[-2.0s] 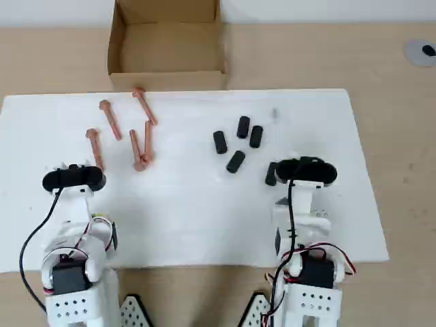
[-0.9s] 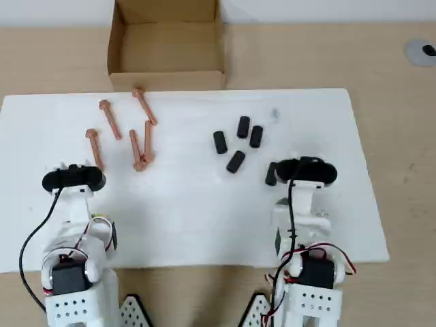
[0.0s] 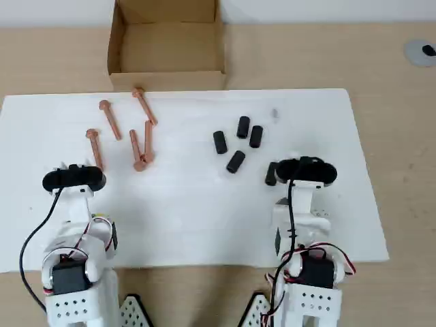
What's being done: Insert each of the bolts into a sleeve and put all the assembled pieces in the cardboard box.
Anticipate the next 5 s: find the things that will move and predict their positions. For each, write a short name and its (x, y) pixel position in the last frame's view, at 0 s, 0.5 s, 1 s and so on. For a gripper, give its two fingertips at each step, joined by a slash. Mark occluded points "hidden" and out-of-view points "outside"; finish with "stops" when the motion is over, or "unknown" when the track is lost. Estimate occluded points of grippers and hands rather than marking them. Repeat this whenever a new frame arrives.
left gripper: (80, 198)/(87, 198) (80, 198)/(87, 198) (80, 198)/(87, 198) (76, 193)/(87, 194) (72, 183)/(86, 183) (68, 164)/(84, 162) (64, 148)/(81, 144) (64, 146)/(81, 140) (78, 148)/(94, 141) (84, 148)/(99, 142) (88, 147)/(97, 144)
right gripper: (291, 185)/(299, 185) (291, 185)/(299, 185) (291, 185)/(299, 185) (286, 182)/(298, 182) (282, 171)/(297, 170) (279, 148)/(297, 144) (277, 129)/(297, 123) (275, 130)/(295, 123) stops

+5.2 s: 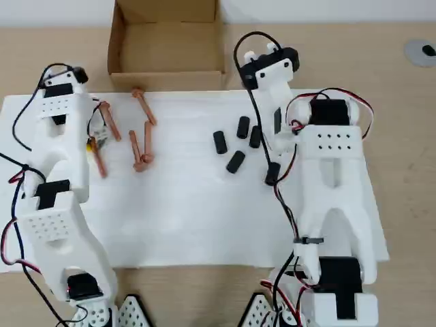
copper-colored bolt: (97, 155) (75, 141) (78, 180) (77, 186) (77, 192) stops
black sleeve: (236, 161) (236, 161) (236, 161) (236, 161) (236, 161) (236, 162) (237, 162) (238, 164) (239, 165) (236, 162) (230, 135)
left gripper: (89, 147)/(97, 144) (67, 131)/(76, 129) (71, 167)/(80, 166) (71, 170)/(82, 168) (70, 174)/(83, 170) stops
right gripper: (272, 132)/(293, 125) (266, 133)/(289, 130) (239, 141)/(264, 141) (235, 148)/(260, 148) (230, 154)/(257, 155) (230, 156)/(256, 158) (230, 158)/(256, 160) (230, 161)/(256, 162) (232, 164)/(253, 163) (229, 161)/(244, 160) (223, 134)/(238, 134)

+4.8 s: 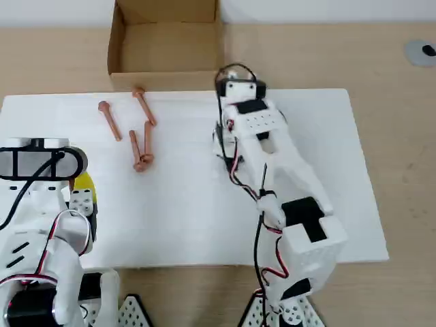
copper-colored bolt: (77, 193) (73, 187) (65, 182) (70, 184) (89, 172) (109, 161) (134, 159) (147, 158) stops
black sleeve: (232, 159) (230, 123) hidden (215, 148) (200, 160) (185, 172) (172, 186) (170, 190) (167, 187) (166, 185) (165, 183)
left gripper: (70, 174)/(83, 171) (65, 169)/(78, 166) (53, 167)/(67, 163) (55, 171)/(71, 166) (74, 160)/(90, 155) (94, 149)/(110, 145) (119, 148)/(136, 146) (133, 147)/(149, 146) stops
right gripper: (225, 158)/(239, 157) (218, 116)/(233, 114) (211, 121)/(226, 114) (204, 147)/(220, 137) (189, 158)/(205, 148) (174, 169)/(189, 159) (161, 185)/(174, 173) (159, 189)/(172, 177) (157, 187)/(169, 174) (155, 185)/(168, 172) (154, 184)/(167, 170)

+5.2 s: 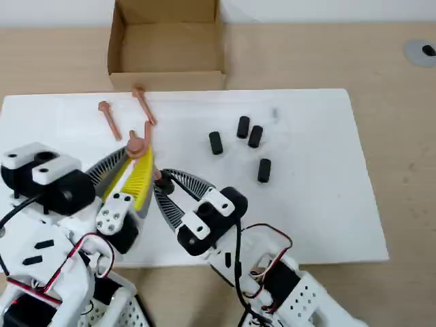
copper-colored bolt: (146, 161) (148, 162) (151, 160) (153, 155) (155, 153) (157, 155) (162, 165) (167, 179) (192, 161) (197, 103) hidden
black sleeve: (164, 183) (165, 183) (165, 183) (164, 184) (165, 183) (166, 183) (167, 183) (169, 183) (193, 162) hidden hidden
left gripper: (131, 148)/(149, 146) (134, 148)/(150, 147) (136, 146)/(153, 146) (139, 143)/(156, 143) (140, 141)/(157, 141) (142, 141)/(159, 141) (144, 148)/(161, 148) (144, 157)/(163, 159) (117, 167)/(146, 166) (92, 176)/(121, 171) (86, 182)/(115, 177)
right gripper: (154, 183)/(166, 170) (155, 183)/(166, 170) (155, 184)/(166, 170) (155, 184)/(166, 170) (156, 183)/(167, 169) (156, 183)/(167, 170) (158, 183)/(169, 169) (159, 181)/(171, 166) (181, 157)/(198, 145) (184, 98)/(202, 90) (179, 58)/(196, 52)

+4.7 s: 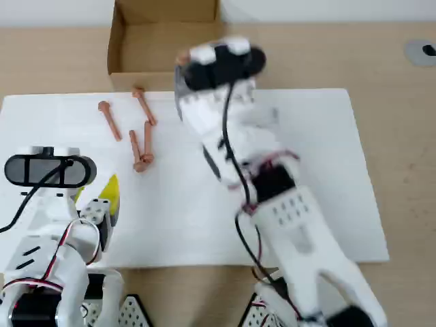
copper-colored bolt: (190, 73) hidden hidden hidden hidden hidden hidden (211, 52) stops
left gripper: (86, 179)/(115, 174) (86, 183)/(115, 179) (87, 187)/(116, 183) (87, 189)/(116, 184) (84, 186)/(113, 181) (78, 162)/(106, 157) (77, 123)/(100, 113) (84, 116)/(104, 102) (92, 120)/(110, 107) (98, 120)/(110, 111) (95, 109)/(102, 105)
right gripper: (176, 69)/(195, 61) (180, 51)/(197, 45) (184, 32)/(200, 29) (188, 29)/(207, 26) (191, 31)/(216, 27) (199, 34)/(227, 30) (216, 52)/(245, 47) (223, 62)/(250, 56) (222, 64)/(249, 58) (225, 71)/(252, 64) (228, 76)/(255, 70)

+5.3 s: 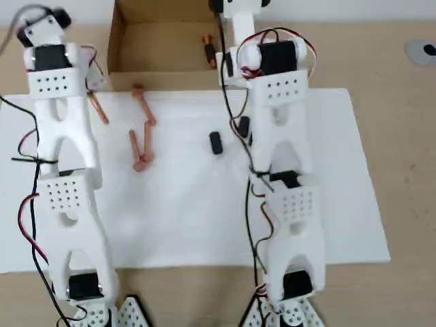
copper-colored bolt: (95, 105) (87, 118) (78, 131) (78, 144) (75, 155) (72, 162) (70, 165) (71, 168) (68, 166) (63, 159) (59, 154)
black sleeve: (216, 143) (216, 143) (216, 143) (216, 143) (215, 143) (213, 144) (209, 130) hidden hidden hidden (220, 138)
left gripper: (87, 97)/(95, 93) (79, 108)/(87, 105) (70, 120)/(79, 117) (67, 129)/(78, 125) (62, 140)/(76, 136) (58, 148)/(73, 145) (57, 151)/(72, 148) (57, 154)/(72, 151) (55, 152)/(70, 149) (50, 146)/(66, 143) (47, 142)/(62, 138)
right gripper: (228, 76)/(255, 70) (219, 103)/(245, 96) (209, 129)/(234, 121) (203, 143)/(226, 136) (204, 145)/(224, 139) (205, 145)/(220, 140) (202, 130)/(216, 126) (200, 102)/(215, 97) (202, 102)/(217, 96) (205, 122)/(222, 114) (208, 138)/(226, 129)

